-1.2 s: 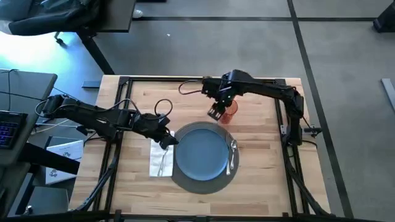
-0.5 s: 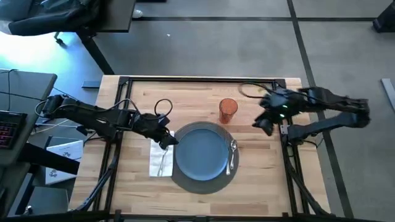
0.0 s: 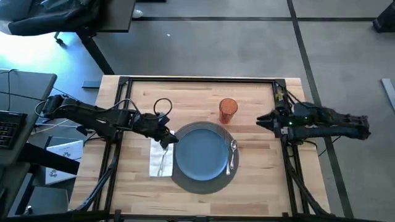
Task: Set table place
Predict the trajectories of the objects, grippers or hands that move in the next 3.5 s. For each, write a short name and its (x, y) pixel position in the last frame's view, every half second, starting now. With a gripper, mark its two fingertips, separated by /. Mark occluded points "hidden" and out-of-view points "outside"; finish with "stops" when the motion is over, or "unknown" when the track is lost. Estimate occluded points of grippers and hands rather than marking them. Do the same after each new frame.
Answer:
left gripper: (178, 142)/(178, 140) (179, 141)/(179, 139) (174, 130)/(173, 128) (162, 129)/(162, 127) (161, 133)/(161, 131) (156, 131)/(156, 129) stops
right gripper: (256, 120)/(256, 123) (250, 125)/(250, 126) stops

